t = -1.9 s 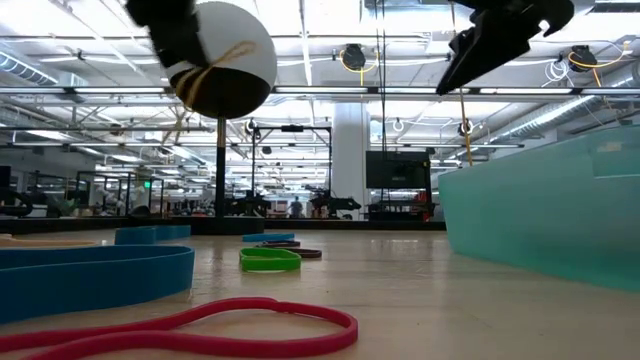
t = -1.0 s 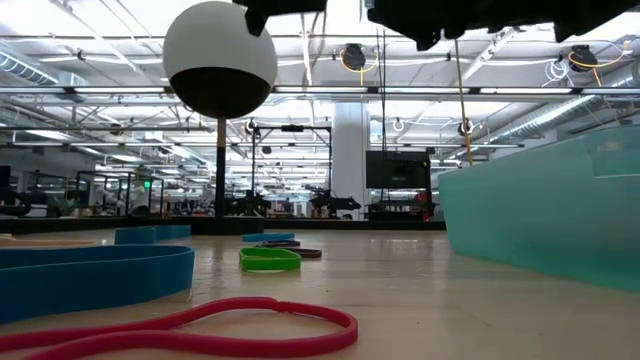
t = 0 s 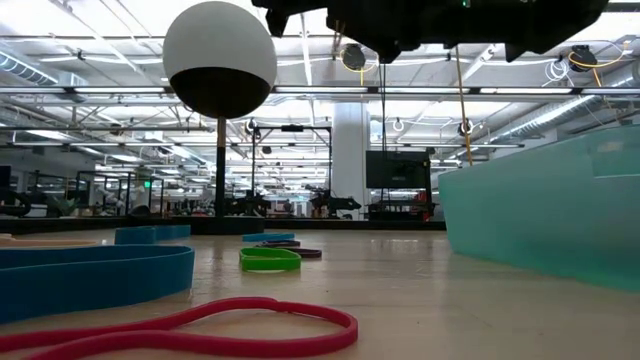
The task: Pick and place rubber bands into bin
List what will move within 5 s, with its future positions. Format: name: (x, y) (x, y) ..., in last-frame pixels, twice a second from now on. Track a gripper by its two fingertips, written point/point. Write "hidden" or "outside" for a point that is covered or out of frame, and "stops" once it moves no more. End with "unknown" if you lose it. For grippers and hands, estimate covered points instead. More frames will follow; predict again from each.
thin tan rubber band: (342, 38) (345, 39) (347, 41) (350, 42) (431, 31) (480, 24) hidden hidden hidden hidden hidden
robot's left gripper: outside outside outside (337, 12)/outside (274, 79)/(270, 57) (251, 100)/(248, 80) (252, 100)/(248, 80) (252, 100)/(247, 80) (256, 97)/(252, 77) stops
robot's right gripper: (331, 10)/(329, 20) (330, 18)/(330, 20) (332, 22)/(332, 23) (339, 21)/(339, 22) (414, 24)/(414, 24) (562, 70)/(562, 70) outside outside outside (623, 143)/(605, 156) outside/(471, 3)

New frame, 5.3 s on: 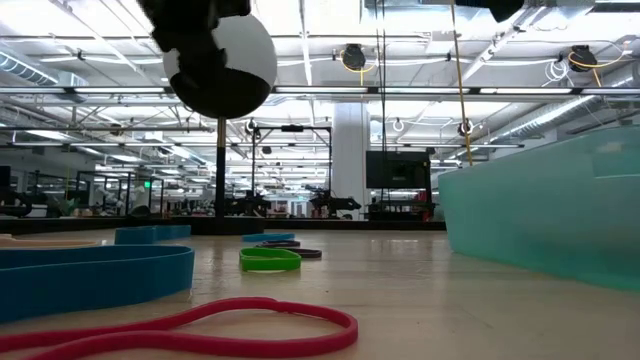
wide blue rubber band: (152, 234) (152, 234) (152, 234) (152, 234) (152, 234) (152, 234) (151, 234) (185, 185) (261, 86) (330, 63) (358, 56)
robot's left gripper: (234, 106)/(226, 88) (165, 180)/(168, 181) (139, 230)/(140, 240) (141, 234)/(143, 239) (140, 237)/(141, 240) (140, 237)/(141, 239) (140, 238)/(140, 238) (146, 202)/(145, 201) (272, 60)/(271, 59) (365, 8)/(365, 8) outside
robot's right gripper: outside outside/(444, 16) outside/(443, 16) outside/(444, 17) outside/(446, 13) outside/(446, 13) outside/(446, 13) outside/(447, 15) outside/(446, 15) (443, 13)/(429, 23) (409, 17)/(403, 26)

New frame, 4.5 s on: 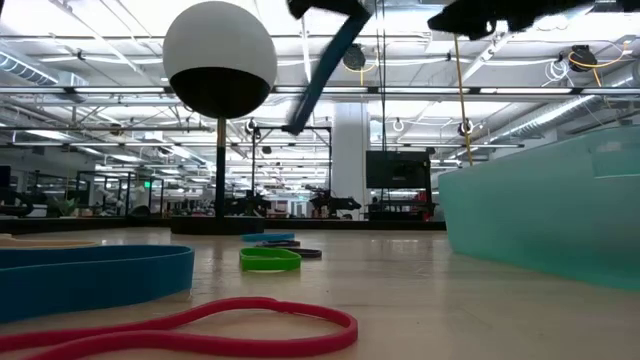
wide blue rubber band: (328, 63) (356, 57) (369, 52) (368, 52) (371, 53) (378, 53) (378, 53) (396, 55) (400, 59) (404, 63) (455, 65)
robot's left gripper: (361, 11)/(361, 11) outside outside outside outside outside outside outside outside outside (192, 47)/(176, 25)
robot's right gripper: (444, 10)/(430, 21) (412, 13)/(405, 23) (392, 25)/(389, 37) (394, 10)/(391, 17) (394, 1)/(392, 6) (394, 1)/(394, 1) (394, 1)/(394, 1) (394, 2)/(394, 2) outside (397, 2)/(397, 2) (411, 27)/(411, 27)

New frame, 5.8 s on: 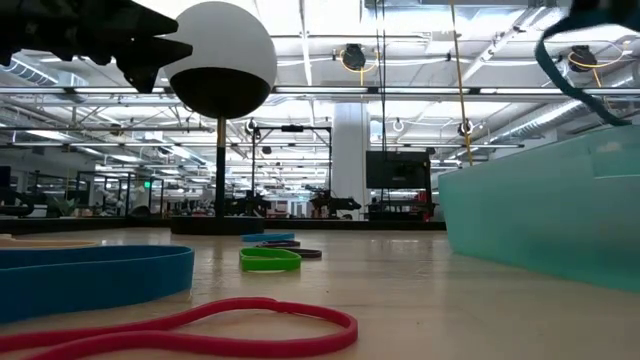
robot's left gripper: (192, 47)/(177, 25) (192, 49)/(177, 27) (192, 49)/(177, 27) (192, 48)/(177, 26) (192, 47)/(176, 25) (188, 29)/(164, 7) (230, 48)/(207, 30) (189, 102)/(177, 83) (79, 215)/(59, 218) (61, 250)/(37, 262) (52, 255)/(41, 260)
robot's right gripper: (620, 18)/(620, 18) outside outside outside (555, 42)/(538, 70) (506, 20)/(492, 45) (480, 36)/(471, 55) (482, 38)/(470, 54) (481, 35)/(467, 50) (474, 24)/(461, 39) (475, 24)/(461, 39)

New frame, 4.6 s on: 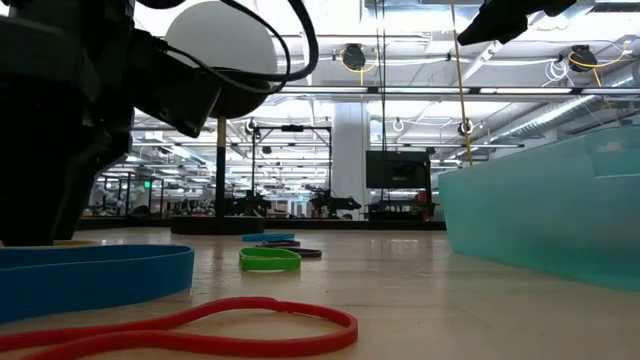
wide tan rubber band: (42, 245) (42, 245) (52, 216) (191, 93) (297, 37) (318, 36) (314, 37) (307, 37) (300, 36) (366, 27) (459, 21)
robot's left gripper: (58, 253)/(33, 264) (46, 257)/(41, 259) (55, 218)/(54, 218) (211, 42)/(211, 41) outside outside outside outside outside (297, 12)/outside (217, 120)/(209, 113)
robot's right gripper: (475, 24)/(461, 39) (475, 24)/(461, 40) (475, 25)/(462, 40) (474, 23)/(459, 35) outside (367, 1)/(363, 17) outside/(315, 4) outside outside outside outside

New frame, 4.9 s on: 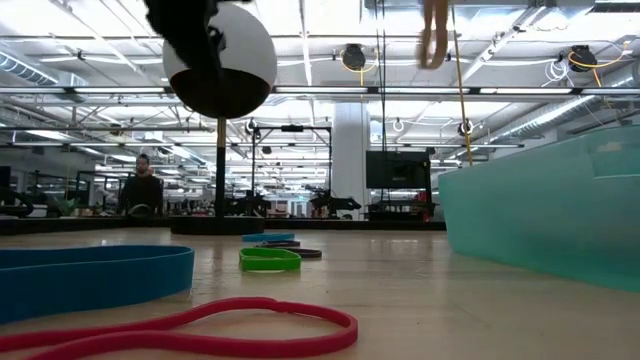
wide tan rubber band: (434, 18) (557, 35) hidden hidden hidden hidden hidden hidden hidden hidden hidden
robot's left gripper: (226, 98)/(217, 88) (221, 140)/(215, 135) (232, 137)/(225, 133) (231, 137)/(224, 132) (232, 137)/(225, 132) (240, 132)/(234, 126) (272, 125)/(275, 118) (282, 186)/(290, 187) (275, 217)/(288, 221) (276, 219)/(289, 221) (280, 238)/(289, 239)
robot's right gripper: outside outside (634, 87)/(634, 87) outside outside (569, 75)/(561, 91) (512, 54)/(507, 66) (501, 62)/(497, 71) stops

